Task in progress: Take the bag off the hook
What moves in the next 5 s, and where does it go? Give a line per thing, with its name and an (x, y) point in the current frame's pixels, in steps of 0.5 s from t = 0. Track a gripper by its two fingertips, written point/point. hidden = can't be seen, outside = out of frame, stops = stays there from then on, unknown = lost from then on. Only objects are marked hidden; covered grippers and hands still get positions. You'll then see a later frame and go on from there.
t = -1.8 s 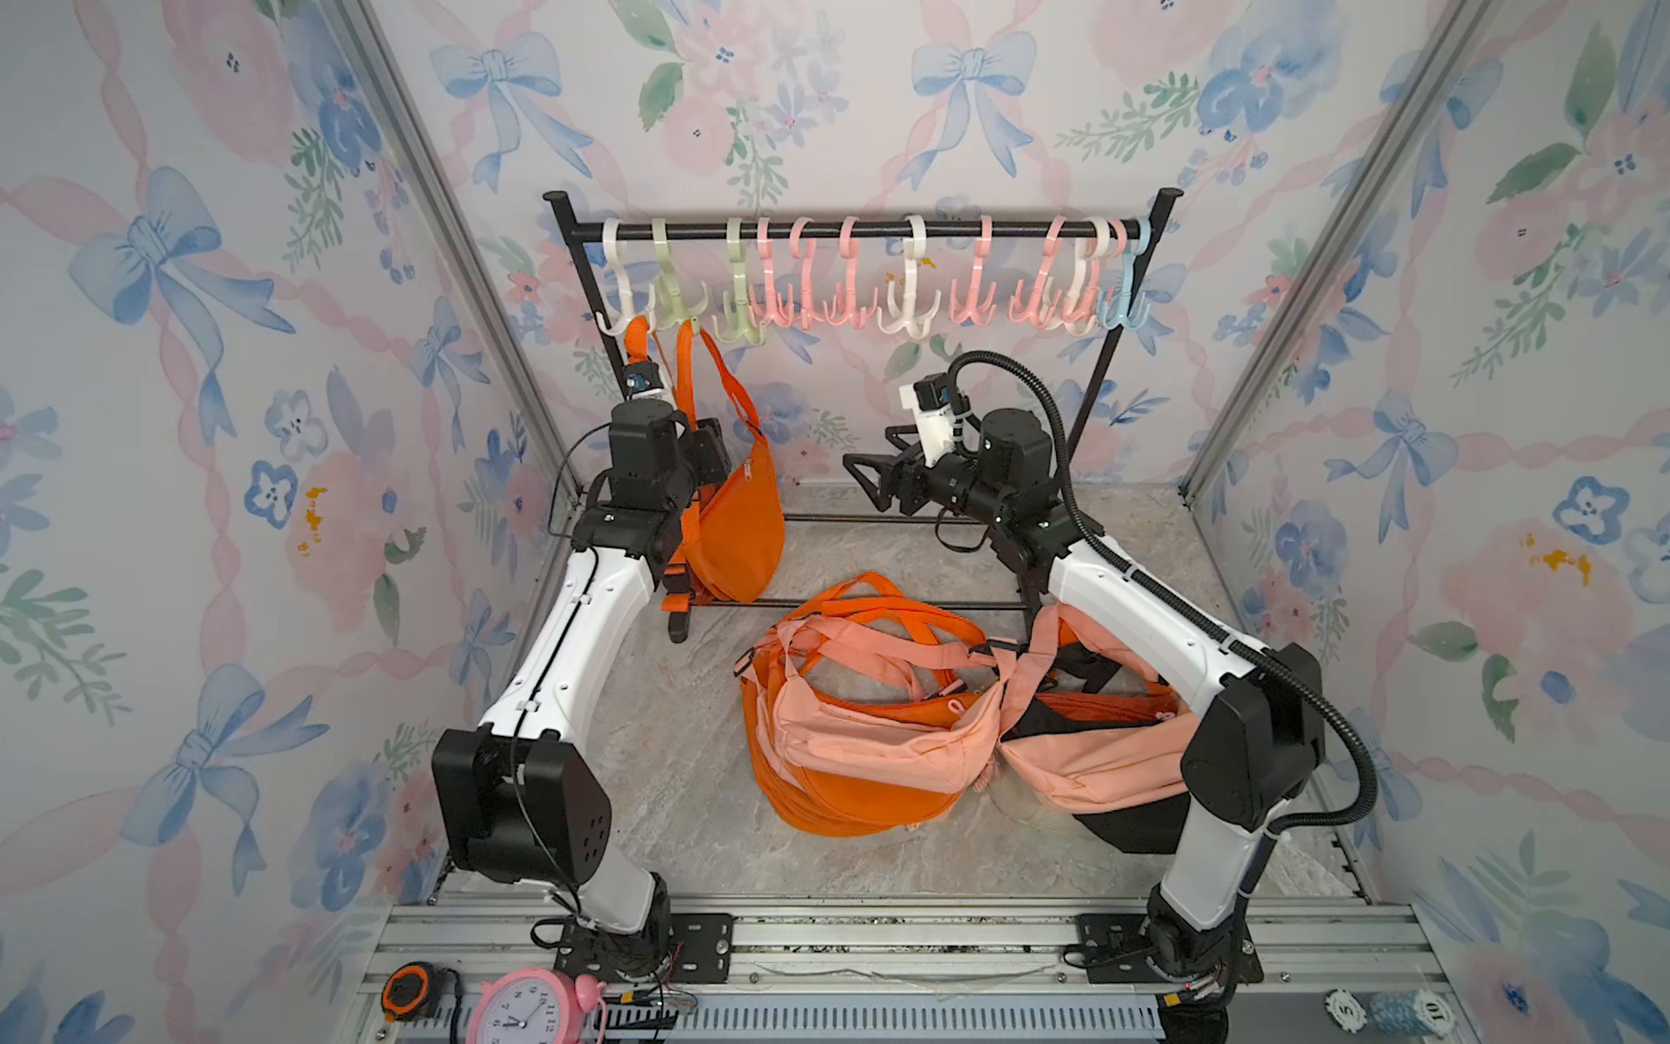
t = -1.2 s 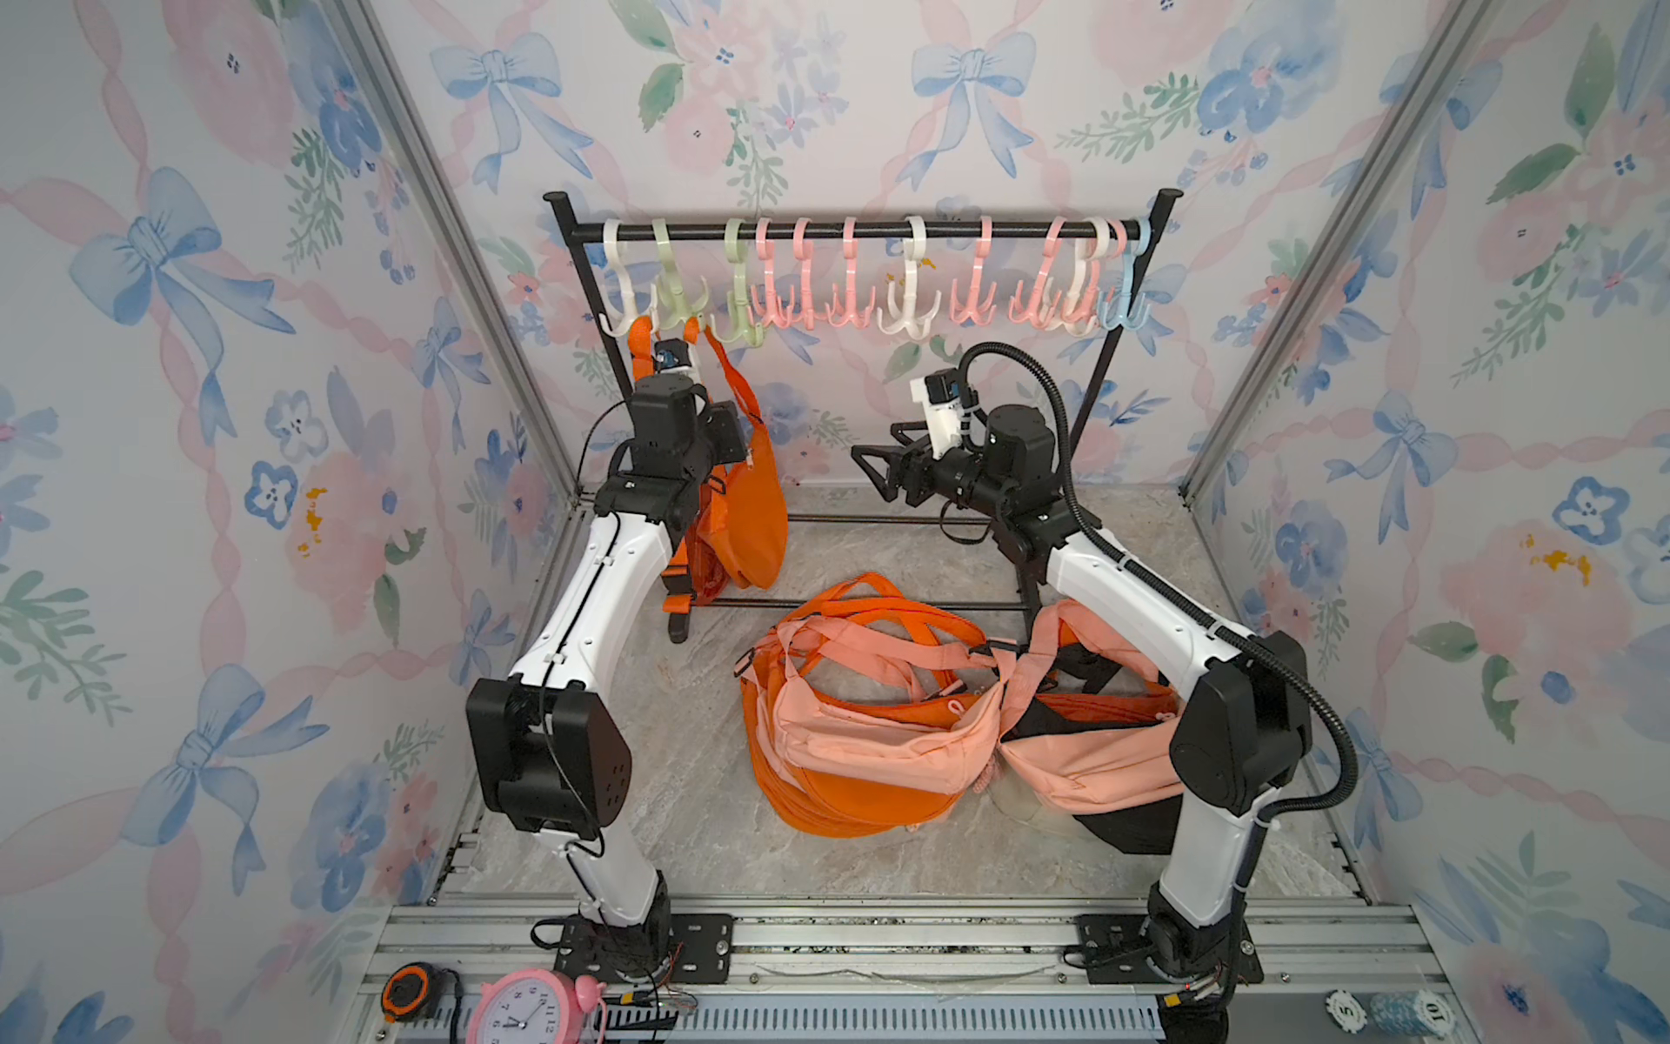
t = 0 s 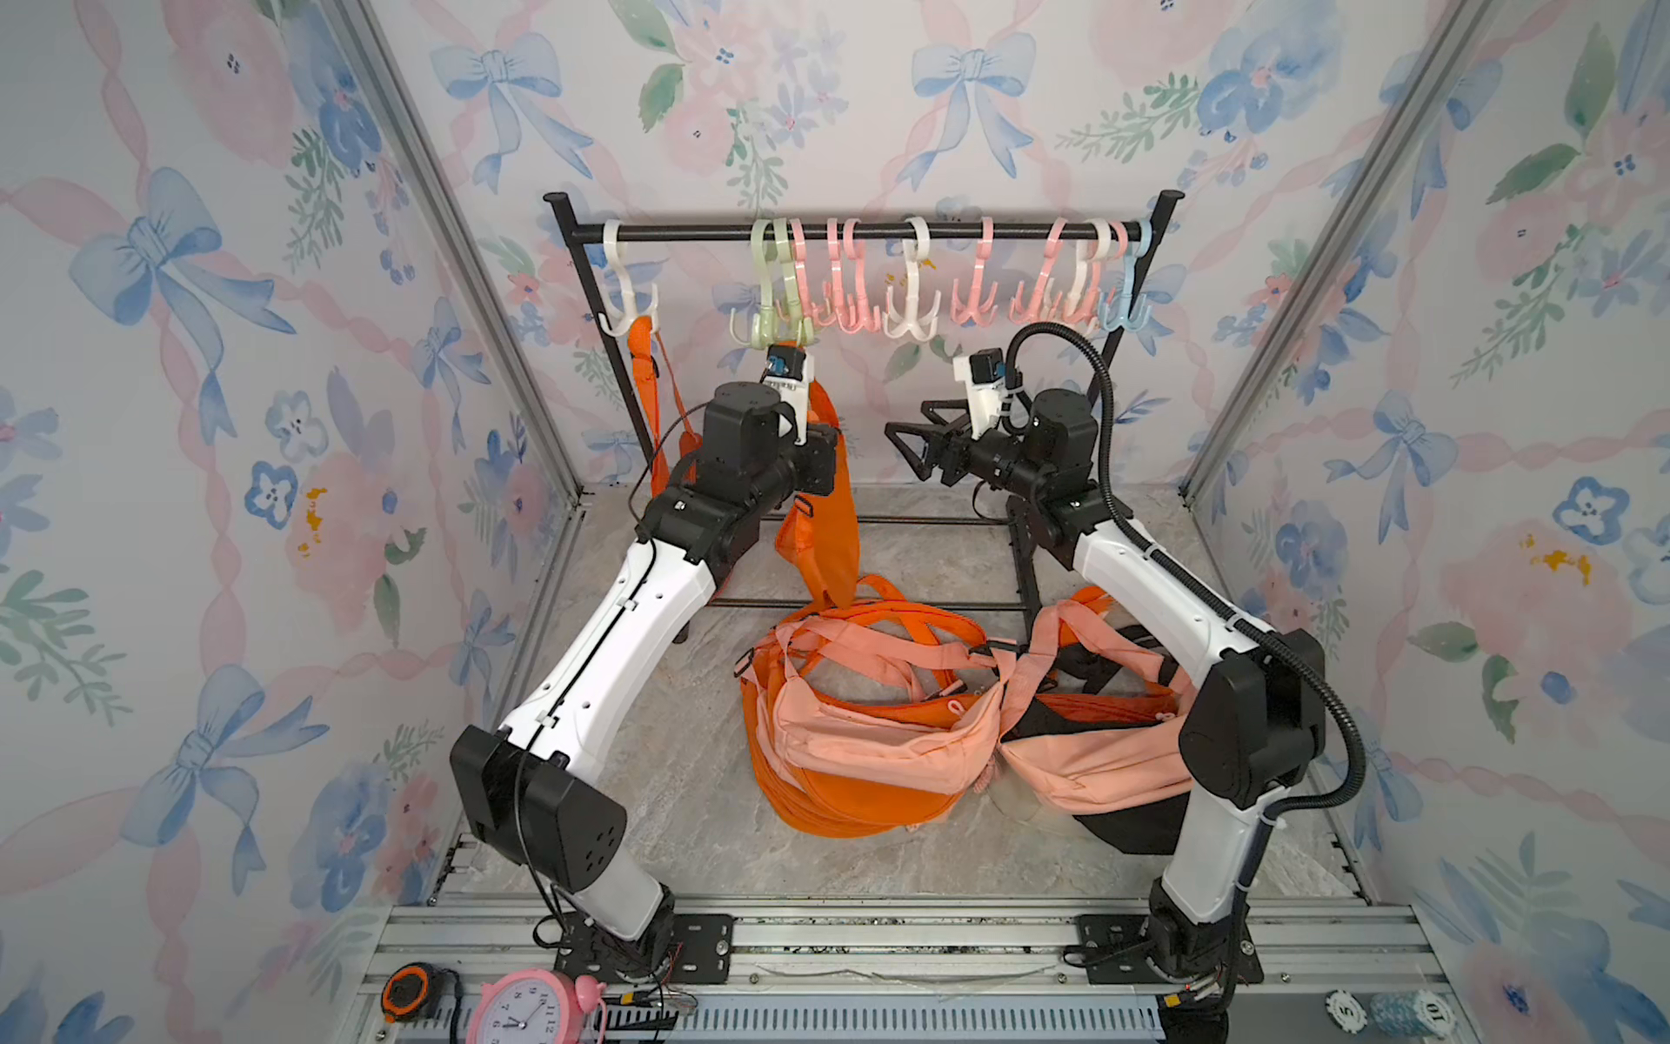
bright orange crescent bag: (817, 517) (785, 522) (791, 522) (788, 522) (785, 527) (782, 527) (790, 521) (801, 506) (811, 491) (799, 481) (794, 483)
robot's left gripper: (825, 430)/(826, 430) (794, 463)/(794, 463) (791, 495)/(792, 496) (802, 497)/(803, 497) (780, 485)/(780, 485) (780, 499)/(781, 499) (776, 502)/(777, 502) (784, 460)/(784, 461) (788, 403)/(789, 403) (766, 357)/(767, 357) (747, 338)/(748, 338)
robot's right gripper: (888, 429)/(921, 406) (827, 437)/(856, 415) (848, 410)/(871, 393) (819, 403)/(839, 383) (760, 432)/(783, 408) (761, 403)/(780, 385) (777, 378)/(777, 378) (800, 378)/(800, 378) (811, 358)/(811, 358) (820, 347)/(820, 347) (842, 352)/(842, 351)

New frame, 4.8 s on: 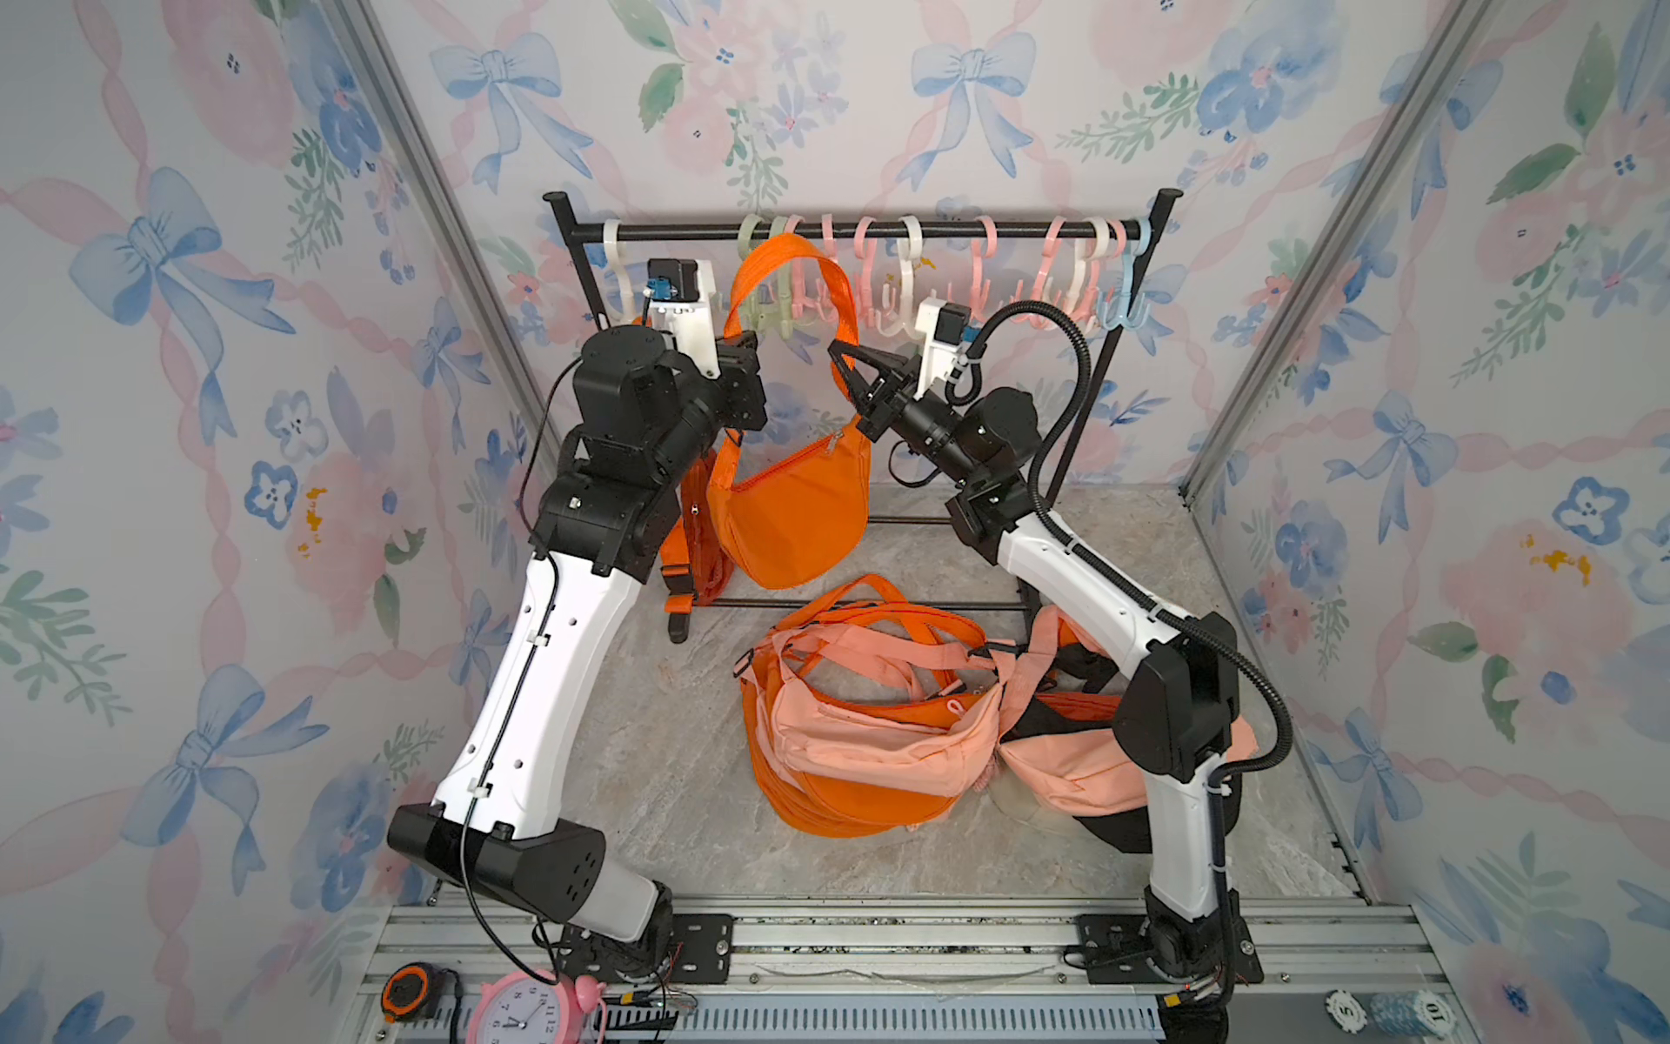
bright orange crescent bag: (791, 475) (802, 498) (869, 564) (922, 662) (976, 713) (962, 720) (952, 723) (949, 716) stops
robot's left gripper: (754, 339)/(755, 339) (751, 351)/(752, 351) (805, 415)/(805, 415) (840, 500)/(841, 500) (911, 590)/(911, 591) (883, 554)/(883, 555) (867, 555)/(868, 555) (878, 540)/(889, 542) (885, 555)/(912, 561) (836, 503)/(873, 508) (669, 514)/(708, 508)
robot's right gripper: (834, 348)/(835, 348) (869, 368)/(869, 368) (941, 445)/(941, 444) (1042, 574)/(1042, 573) (1083, 621)/(1083, 621) (1072, 567)/(1072, 567) (1058, 556)/(1058, 556) (1057, 559)/(1058, 559) (1024, 566)/(1059, 566) (1022, 541)/(1070, 534) (990, 535)/(1035, 516)

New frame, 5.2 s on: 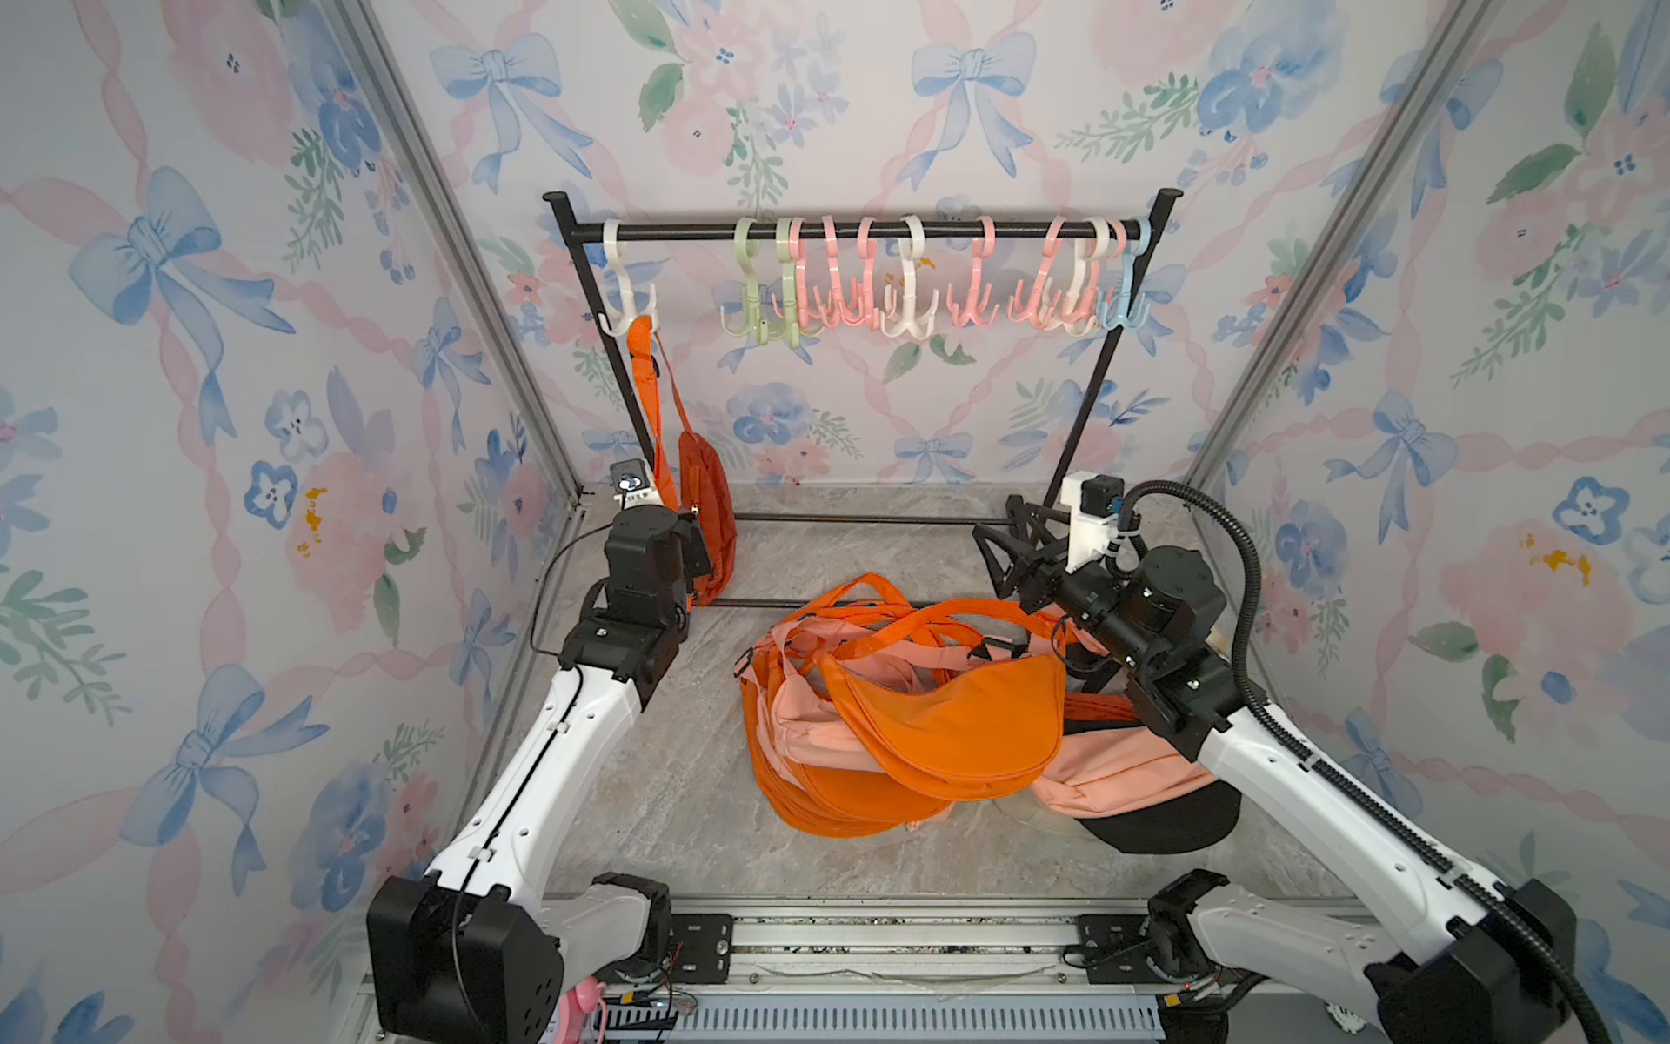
dark orange waist bag with buckle strap: (692, 491) (692, 491) (694, 488) (716, 484) (790, 494) (832, 512) (793, 527) (770, 518) stops
white plastic hook: (621, 284) (621, 284) (624, 282) (623, 281) (669, 287) (733, 288) stops
robot's left gripper: (645, 521)/(684, 513) (655, 519)/(690, 512) (675, 498)/(676, 497) (713, 461)/(714, 461) (853, 426)/(854, 426) (909, 442)/(909, 442) (811, 465)/(812, 465) (751, 484)/(752, 485) (744, 505)/(745, 506) (742, 506)/(743, 507) (731, 499)/(732, 499)
robot's right gripper: (975, 535)/(1019, 512) (959, 543)/(1001, 516) (948, 549)/(988, 522) (932, 547)/(970, 522) (935, 521)/(973, 498) (967, 479)/(1004, 461) (887, 446)/(918, 426) (781, 448)/(815, 412) (747, 409)/(786, 377) (764, 392)/(765, 391) (771, 409)/(771, 409)

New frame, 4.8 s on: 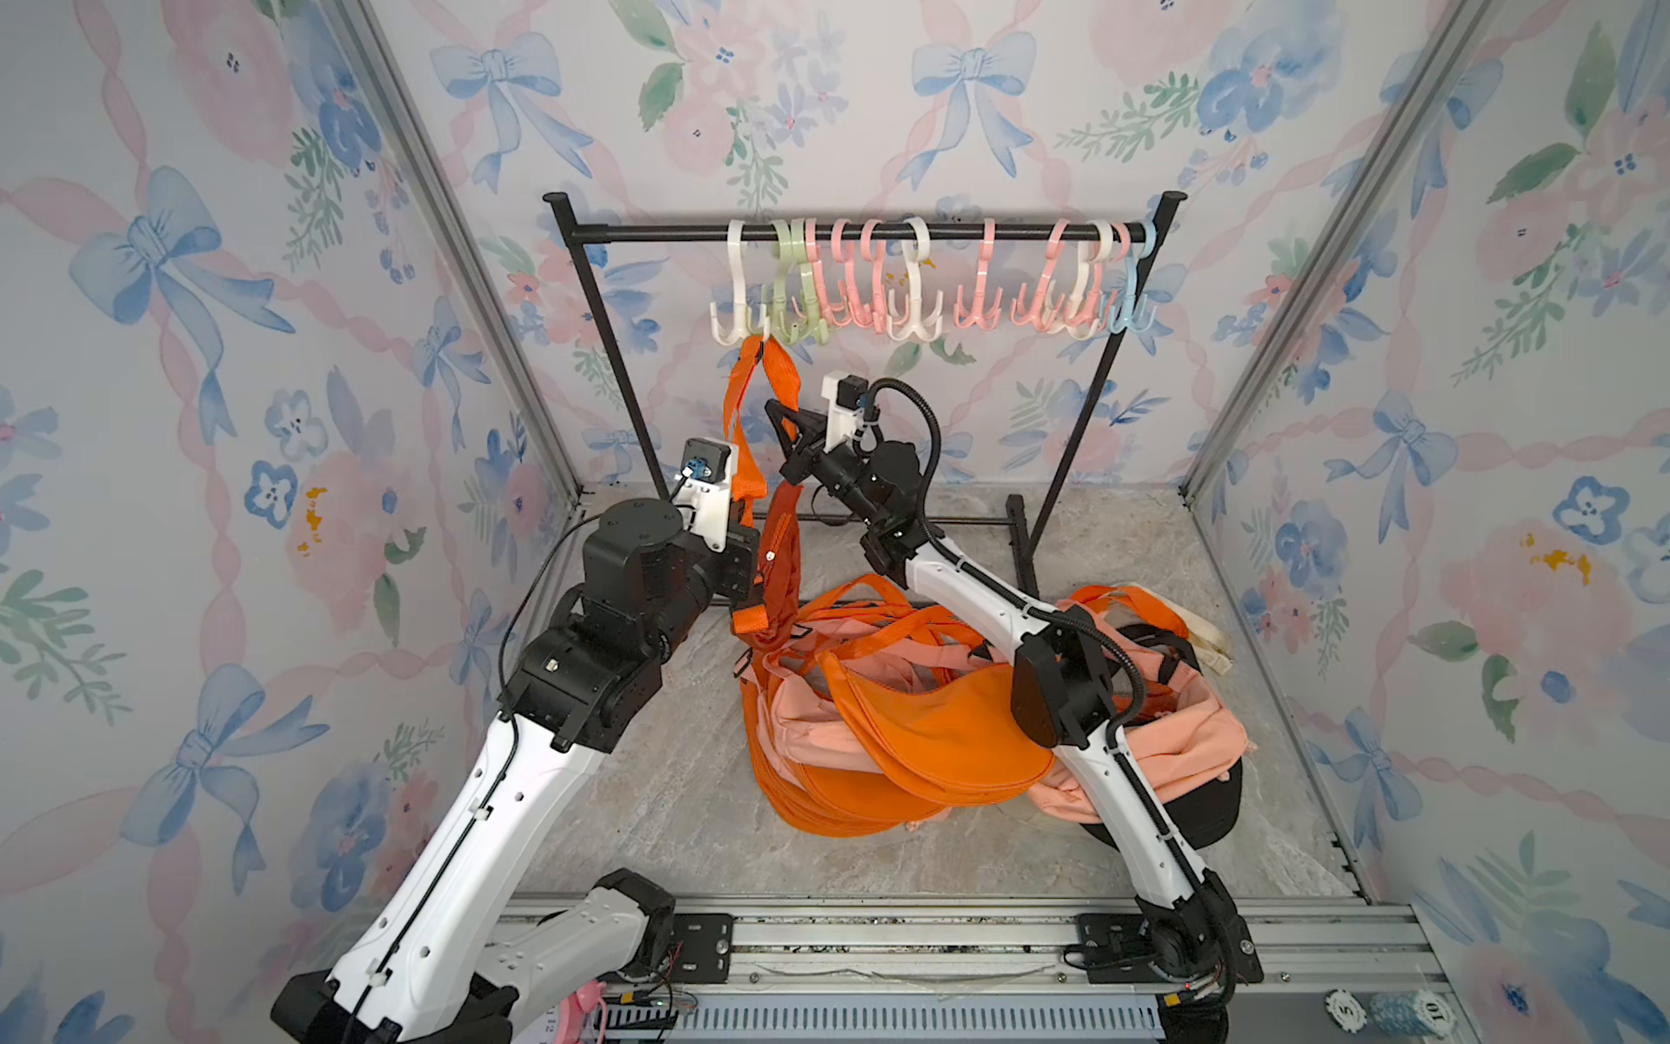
dark orange waist bag with buckle strap: (767, 522) (757, 515) (758, 498) (756, 480) (740, 465) (726, 443) (736, 447) (786, 479) (873, 542) (916, 599) (923, 649)
robot's left gripper: (741, 506)/(742, 506) (714, 460)/(715, 460) (713, 394)/(714, 394) (692, 352)/(692, 352) (701, 321)/(702, 321) (664, 266)/(665, 266) (616, 250)/(617, 250) (660, 334)/(661, 334) (695, 415)/(696, 416) (701, 464)/(702, 464) (723, 529)/(724, 529)
robot's right gripper: (767, 404)/(767, 404) (763, 405)/(763, 405) (768, 382)/(768, 382) (788, 352)/(788, 352) (790, 312)/(790, 312) (797, 321)/(797, 321) (807, 317)/(807, 316) (879, 351)/(879, 351) (1020, 407)/(1020, 407) (1114, 498)/(1114, 498) (1116, 581)/(1117, 581)

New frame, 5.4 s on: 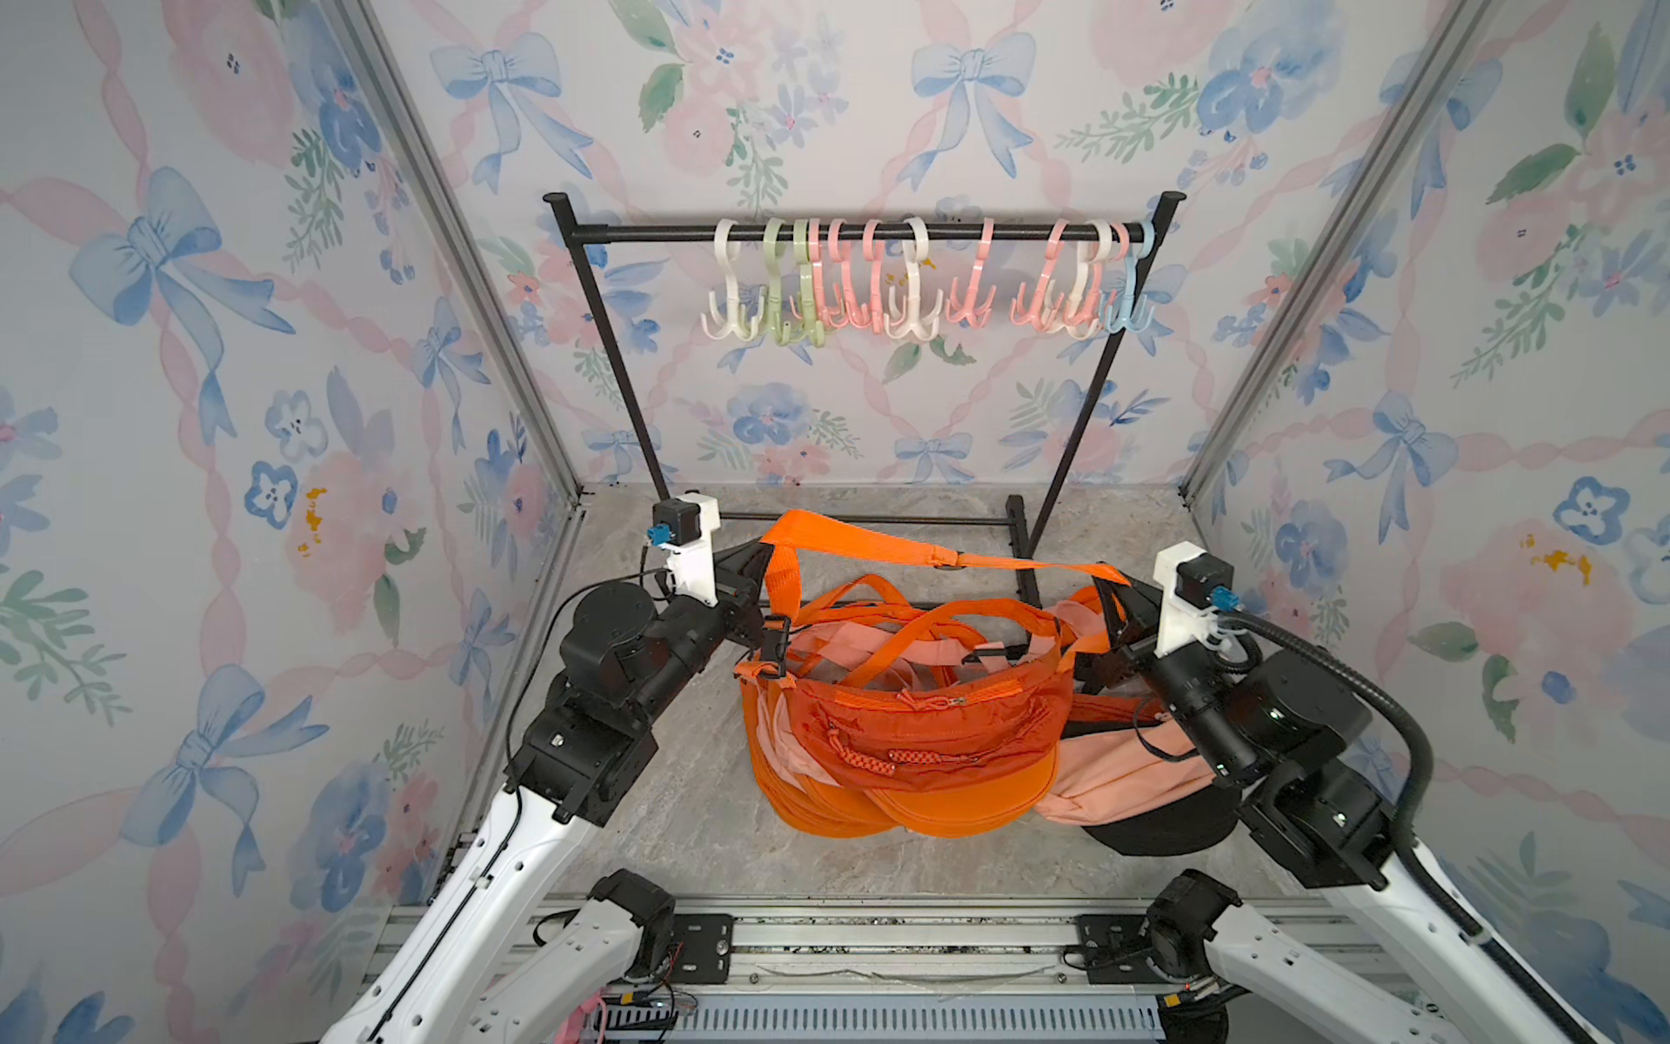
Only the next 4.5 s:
robot's left gripper: (769, 542)/(770, 542) (798, 545)/(799, 545) (798, 556)/(806, 557) (771, 552)/(826, 552) (744, 542)/(803, 541) (698, 559)/(770, 556) (648, 615)/(716, 610) (643, 628)/(708, 622) stops
robot's right gripper: (1091, 572)/(1092, 572) (1072, 556)/(1075, 555) (1062, 561)/(1090, 561) (1055, 560)/(1118, 564) (1060, 572)/(1123, 574) (1069, 573)/(1124, 573) (1113, 628)/(1182, 637) (1100, 638)/(1166, 646) (1087, 625)/(1150, 631) (1078, 618)/(1140, 621)

